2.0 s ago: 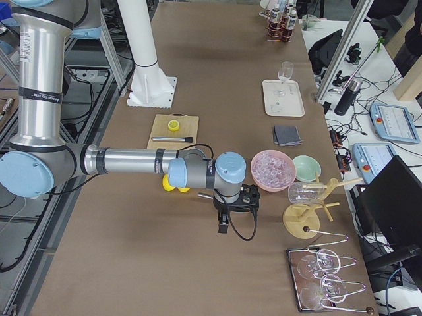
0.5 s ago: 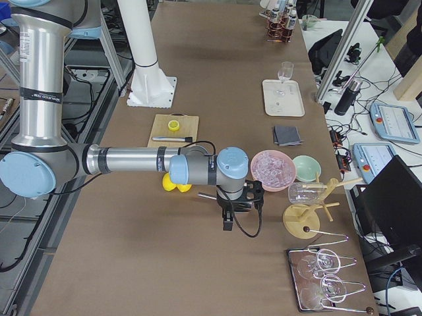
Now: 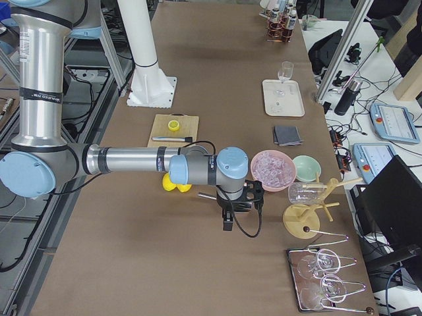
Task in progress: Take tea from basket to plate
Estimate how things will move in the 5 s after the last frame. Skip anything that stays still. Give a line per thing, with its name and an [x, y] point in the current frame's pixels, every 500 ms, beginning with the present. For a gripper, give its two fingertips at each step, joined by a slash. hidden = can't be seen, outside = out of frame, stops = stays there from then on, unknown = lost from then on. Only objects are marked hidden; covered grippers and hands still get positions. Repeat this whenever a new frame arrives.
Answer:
robot's right gripper: [227, 204]/[227, 227] [227, 204]/[227, 227] [227, 204]/[227, 227] [227, 206]/[226, 229] [225, 208]/[224, 231] [226, 208]/[225, 232] [229, 204]/[228, 228] [237, 177]/[241, 199] [238, 140]/[249, 157] [234, 103]/[249, 114] [226, 69]/[242, 77]

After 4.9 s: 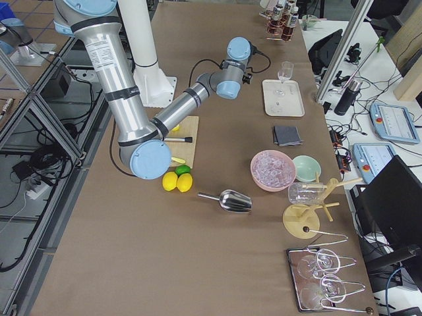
tea bottle with white cap: [290, 24] [274, 33] [258, 47] [241, 62] [228, 75] [228, 83] stops
copper wire basket with bottles: [281, 23] [266, 30] [248, 42] [231, 56] [216, 68] [217, 73] [220, 77] stops
robot's left gripper: outside outside [240, 12]/[244, 10] [229, 28]/[233, 26] [226, 38]/[230, 37] [222, 45]/[226, 44] [223, 44]/[227, 43] [224, 48]/[228, 47] [223, 45]/[227, 43] stops
robot's right gripper: [227, 75]/[244, 83] [221, 60]/[238, 66] [220, 62]/[236, 67] [220, 71]/[236, 75] [223, 77]/[239, 80] [224, 83]/[240, 86] [224, 82]/[240, 84] [222, 83]/[238, 86] [221, 81]/[237, 83] [221, 74]/[236, 76] [222, 70]/[238, 72]

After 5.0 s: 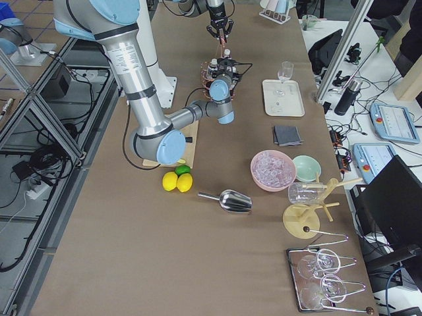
tea bottle with white cap: [229, 84] [229, 84] [229, 84] [229, 82] [229, 80] [240, 72] [257, 62] [285, 65] [302, 73] [301, 80] [294, 85]
copper wire basket with bottles: [220, 76] [220, 76] [220, 76] [220, 76] [220, 76] [220, 76] [220, 75] [232, 64] [241, 46] [250, 35] [261, 30]
robot's left gripper: [224, 44]/[228, 43] [224, 44]/[228, 43] [224, 45]/[228, 44] [224, 45]/[227, 44] [223, 45]/[227, 43] [224, 44]/[227, 43] [225, 43]/[229, 42] [233, 29]/[237, 28] [246, 6]/[250, 4] outside outside
robot's right gripper: [223, 70]/[238, 72] [228, 67]/[241, 69] [231, 68]/[239, 69] [232, 69]/[238, 70] [232, 64]/[238, 65] [236, 49]/[242, 51] [260, 33]/[266, 35] [293, 36]/[299, 38] [312, 51]/[317, 54] [309, 57]/[314, 59] [299, 67]/[303, 69]

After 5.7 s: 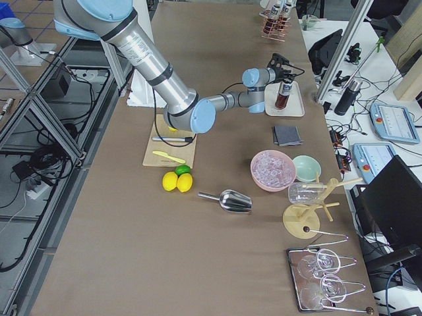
robot's left gripper: outside outside outside outside outside outside outside outside/[216, 0] outside/[215, 1] outside/[217, 2] outside/[218, 3]
robot's right gripper: [291, 73]/[295, 75] [287, 73]/[292, 76] [281, 70]/[292, 77] [290, 57]/[304, 65] [285, 58]/[300, 66] [269, 84]/[282, 97] [245, 121]/[256, 138] [226, 159]/[232, 179] [223, 198]/[226, 222] [222, 218]/[225, 242] [220, 229]/[221, 253]

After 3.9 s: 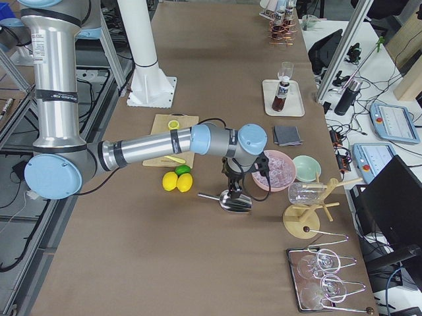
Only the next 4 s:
robot's right gripper: [223, 195]/[227, 217] [222, 216]/[225, 240] [219, 229]/[220, 253] [232, 221]/[231, 244] [236, 217]/[234, 240] stops

